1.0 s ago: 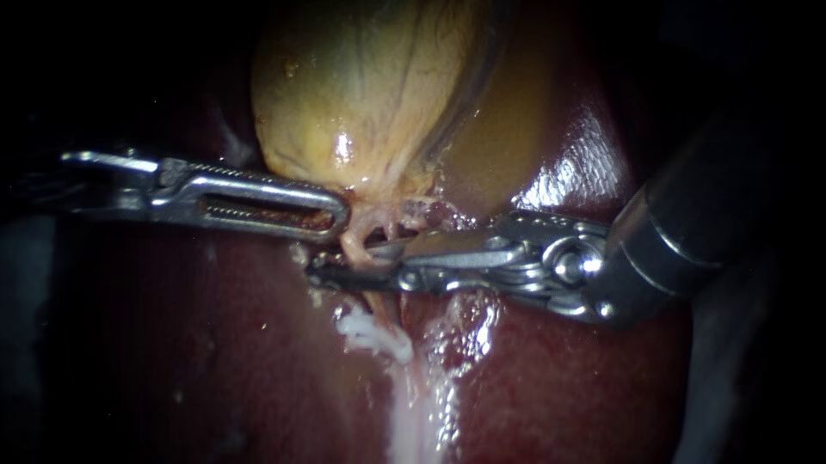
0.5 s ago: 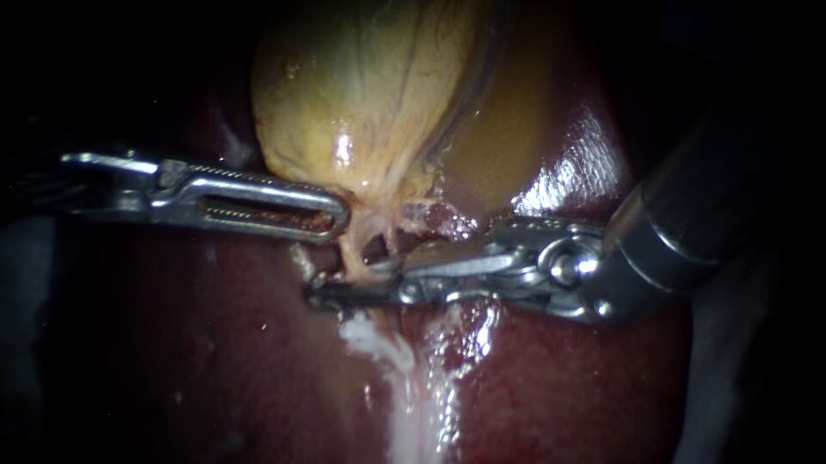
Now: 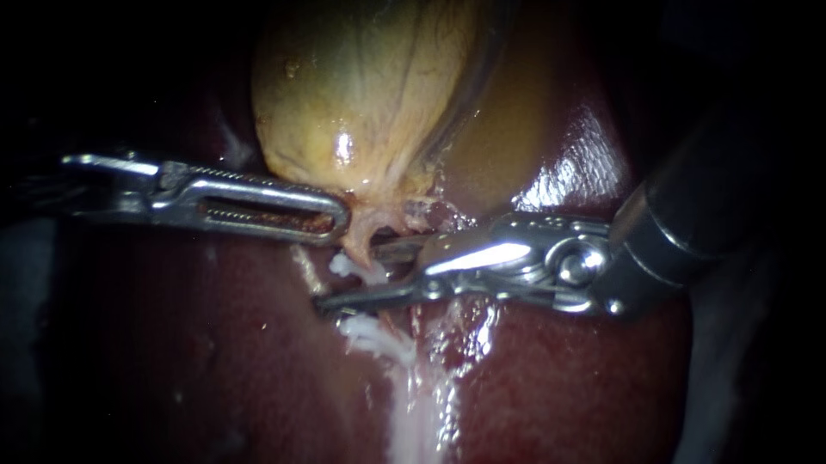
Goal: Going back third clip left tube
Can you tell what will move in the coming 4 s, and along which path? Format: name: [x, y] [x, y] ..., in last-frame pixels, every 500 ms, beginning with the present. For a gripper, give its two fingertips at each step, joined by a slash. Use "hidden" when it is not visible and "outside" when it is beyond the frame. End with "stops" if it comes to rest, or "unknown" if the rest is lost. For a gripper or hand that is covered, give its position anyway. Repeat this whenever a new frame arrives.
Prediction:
white surgical clip: [359, 269] [364, 278] [361, 284] [360, 284] [364, 281] [364, 281] [364, 280] [381, 281] [396, 280]
pinkish cystic duct tube: [374, 286] [376, 285] [364, 286] [361, 286] [369, 286] [369, 286] [369, 286] [387, 288] [401, 289]
left gripper: [350, 215]/[343, 228] [348, 217]/[342, 229] [347, 217]/[341, 229] [346, 217]/[339, 229] [346, 217]/[339, 229] [346, 217]/[339, 229] [346, 217]/[339, 229] [379, 219]/[370, 232] [405, 219]/[395, 232]
right gripper: [316, 305]/[368, 251] [324, 316]/[377, 259] [364, 338]/[386, 269] [374, 331]/[394, 264] [401, 313]/[416, 245] [449, 313]/[457, 238] [496, 317]/[494, 231] [505, 318]/[499, 232] [505, 318]/[499, 232]

